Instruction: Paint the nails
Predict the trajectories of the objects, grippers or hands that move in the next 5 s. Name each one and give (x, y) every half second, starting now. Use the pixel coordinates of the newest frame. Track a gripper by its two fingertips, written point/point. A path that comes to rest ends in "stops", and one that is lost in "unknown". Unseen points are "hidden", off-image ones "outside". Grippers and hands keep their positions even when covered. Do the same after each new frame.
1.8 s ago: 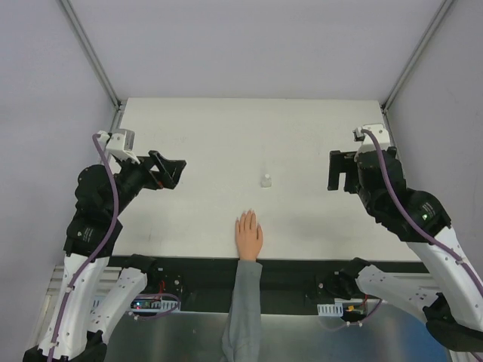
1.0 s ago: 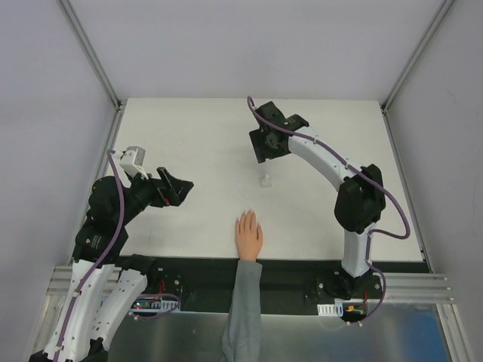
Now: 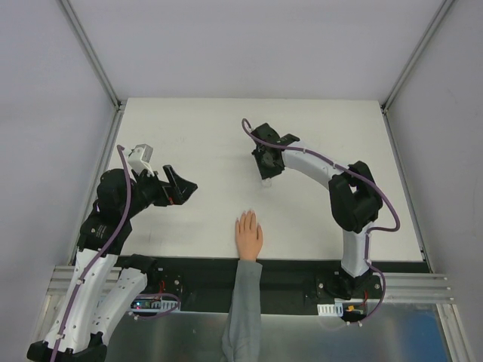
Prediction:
clear nail polish bottle: (266, 181) (253, 182) (240, 186) (235, 194) (234, 194) (230, 190) (227, 185) (224, 177) (224, 176) (224, 184) (212, 177)
white brush cap: (266, 171) (257, 173) (247, 177) (239, 183) (237, 183) (234, 179) (231, 174) (228, 167) (227, 166) (227, 174) (214, 166)
robot's left gripper: (174, 185)/(197, 185) (193, 180)/(211, 187) (220, 173)/(229, 194) (229, 182)/(233, 201) (229, 180)/(234, 205) (231, 183)/(234, 200) (231, 186)/(232, 189) (227, 175)/(229, 179) (224, 170)/(227, 173) (231, 191)/(230, 195) (214, 175)/(216, 179)
robot's right gripper: (265, 178)/(269, 176) (265, 179)/(267, 178) (247, 177)/(249, 176) (238, 183)/(240, 183) (234, 184)/(236, 183) (231, 181)/(234, 180) (230, 177)/(232, 177) (224, 169)/(231, 168) (223, 161)/(224, 161) (225, 183)/(224, 181) (216, 163)/(229, 153)

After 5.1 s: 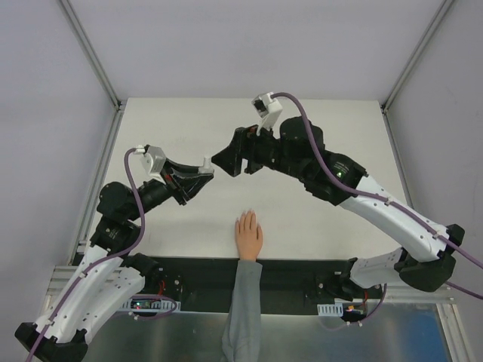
clear nail polish bottle: (206, 170) (199, 170) (203, 171) (214, 180) (215, 186) (205, 177) (203, 174) (223, 186) (219, 188) (206, 175) (203, 172)
white brush cap: (207, 161) hidden hidden (216, 170) (216, 175) (208, 167) hidden hidden (223, 178) (210, 165) hidden
robot's left gripper: (209, 169)/(212, 173) (205, 165)/(209, 168) (206, 165)/(209, 168) (221, 182)/(222, 185) (218, 185)/(219, 190) (209, 174)/(212, 178) (209, 171)/(212, 175) (228, 186)/(228, 189) (222, 188)/(223, 192) (209, 174)/(212, 178) (205, 168)/(209, 171)
robot's right gripper: (213, 158)/(231, 150) (197, 161)/(212, 155) (199, 157)/(205, 155) (214, 172)/(214, 171) (220, 171)/(219, 166) (204, 163)/(221, 155) (200, 161)/(202, 160) (215, 176)/(214, 174) (216, 171)/(215, 167) (206, 161)/(222, 156) (200, 159)/(206, 158)

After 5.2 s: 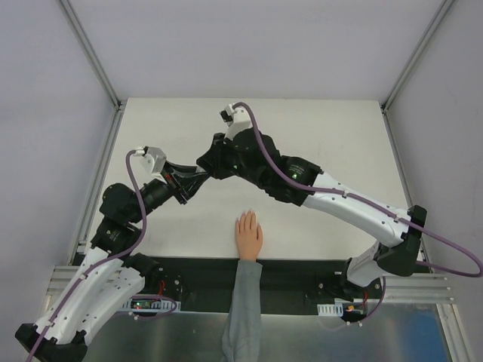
clear nail polish bottle: (202, 171) (212, 184) (218, 191) (212, 181) (209, 181) (217, 194) (214, 195) (209, 185) (211, 191) (218, 205) (215, 198)
white brush cap: hidden hidden (222, 180) (217, 173) hidden hidden (219, 184) (215, 176) hidden (224, 193) (221, 188)
robot's left gripper: (205, 168)/(208, 171) (227, 187)/(227, 191) (220, 190)/(220, 195) (214, 178)/(216, 183) (210, 173)/(213, 177) (221, 193)/(221, 197) (217, 195)/(218, 200) (211, 181)/(214, 186) (216, 190)/(217, 195) (221, 205)/(220, 210) (219, 196)/(220, 202)
robot's right gripper: (201, 159)/(204, 159) (218, 180)/(218, 178) (217, 180)/(220, 166) (206, 166)/(221, 158) (203, 164)/(206, 163) (211, 190)/(211, 187) (214, 192)/(221, 174) (206, 174)/(215, 168) (207, 185)/(208, 182) (215, 200)/(214, 196) (218, 186)/(229, 170)

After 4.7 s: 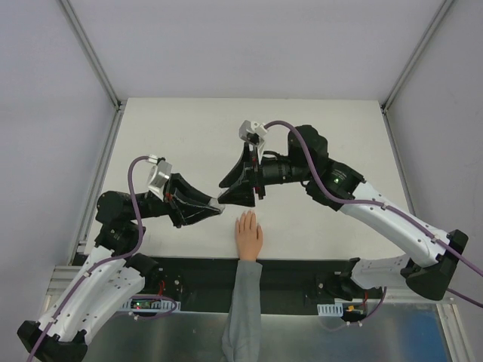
clear nail polish bottle: (217, 205) (214, 195) (216, 197) (217, 200) (211, 187) (205, 177) (207, 183) (208, 198) (210, 199) (211, 199) (214, 216)
white brush cap: (223, 193) (220, 185) hidden (223, 189) (216, 176) hidden (211, 174) (212, 186) (216, 189) hidden (226, 200)
robot's left gripper: (220, 203)/(220, 208) (218, 191)/(219, 197) (219, 191)/(220, 196) (221, 202)/(221, 207) (216, 193)/(217, 198) (208, 172)/(211, 176) (208, 175)/(211, 179) (211, 197)/(212, 202) (213, 197)/(214, 203) (214, 197)/(215, 203) (218, 215)/(217, 221)
robot's right gripper: (218, 199)/(220, 185) (214, 185)/(224, 173) (216, 181)/(218, 180) (219, 195)/(220, 192) (217, 185)/(230, 169) (205, 165)/(225, 159) (202, 166)/(204, 164) (204, 195)/(204, 187) (212, 186)/(221, 169) (210, 191)/(213, 185) (223, 204)/(222, 201)

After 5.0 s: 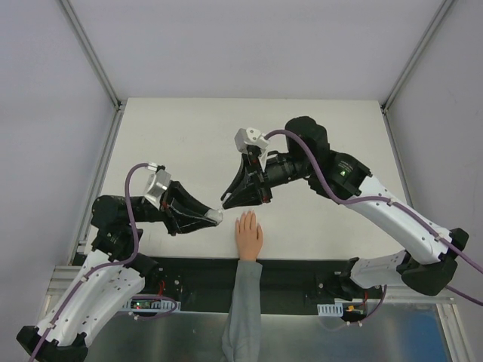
clear nail polish bottle: (214, 216) (215, 213) (211, 195) (210, 165) (204, 153) (196, 143) (197, 143) (200, 138) (203, 128) stops
white brush cap: (226, 200) (228, 195) (242, 181) hidden (250, 198) (249, 197) hidden hidden (249, 201) stops
robot's left gripper: (218, 215)/(217, 221) (218, 214)/(217, 220) (215, 199)/(216, 204) (212, 163)/(216, 166) (209, 153)/(213, 156) (197, 144)/(201, 146) (203, 148)/(206, 150) (199, 132)/(203, 132) (205, 131)/(209, 131) (207, 127)/(211, 127) (208, 128)/(212, 128)
robot's right gripper: (223, 204)/(222, 201) (224, 204)/(223, 201) (237, 179)/(237, 176) (252, 186)/(254, 184) (247, 197)/(249, 196) (247, 196)/(249, 195) (249, 198)/(251, 197) (244, 191)/(247, 189) (249, 201)/(251, 200) stops

